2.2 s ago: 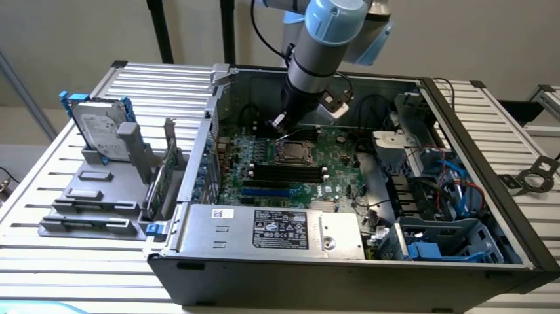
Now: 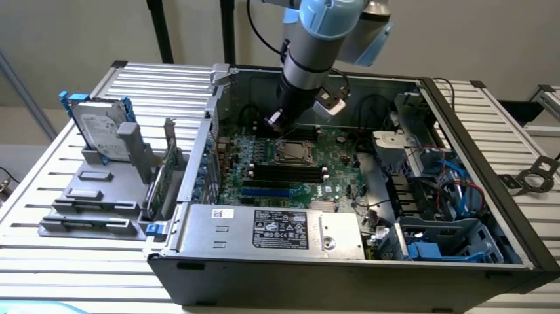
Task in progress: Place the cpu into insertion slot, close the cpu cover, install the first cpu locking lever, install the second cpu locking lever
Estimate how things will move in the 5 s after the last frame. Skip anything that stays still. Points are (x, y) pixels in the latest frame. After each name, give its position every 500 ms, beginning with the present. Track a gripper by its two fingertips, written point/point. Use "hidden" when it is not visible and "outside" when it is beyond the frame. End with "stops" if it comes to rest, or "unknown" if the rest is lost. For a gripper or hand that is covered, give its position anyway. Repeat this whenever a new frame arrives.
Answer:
gripper: (282, 136)/(282, 136) (283, 138)/(283, 138) (284, 139)/(284, 139) (287, 140)/(287, 140) (289, 141)/(290, 141) (292, 142)/(292, 142) (296, 142)/(296, 142) (299, 142)/(299, 142) stops

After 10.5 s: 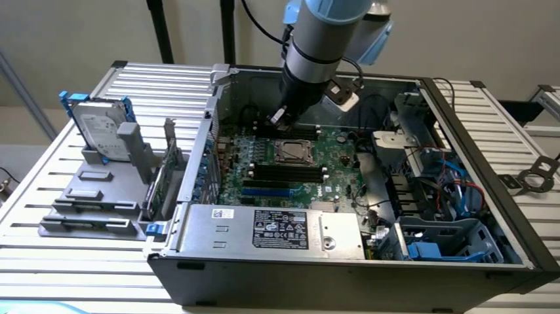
gripper: (286, 133)/(287, 132) (284, 131)/(285, 130) (284, 130)/(284, 130) (284, 130)/(284, 130) (284, 130)/(284, 130) (284, 131)/(284, 130) (284, 135)/(284, 134) (284, 142)/(284, 142) (283, 147)/(284, 147) (279, 151)/(279, 150) (276, 153)/(276, 153)

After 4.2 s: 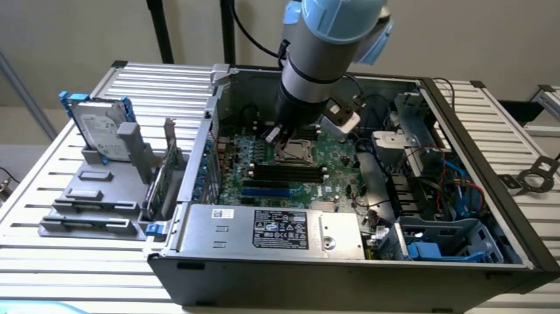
gripper: (282, 149)/(282, 149) (277, 152)/(278, 152) (276, 154)/(276, 154) (274, 157)/(274, 157) (274, 160)/(274, 159) (273, 162)/(273, 162) stops

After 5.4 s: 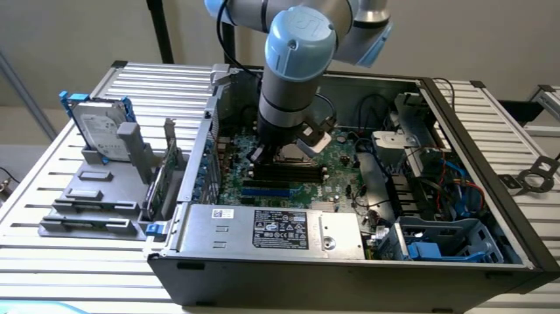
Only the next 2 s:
gripper: (271, 164)/(271, 164) (271, 161)/(271, 161) (267, 159)/(267, 159) (264, 155)/(264, 155) (264, 155)/(264, 155)

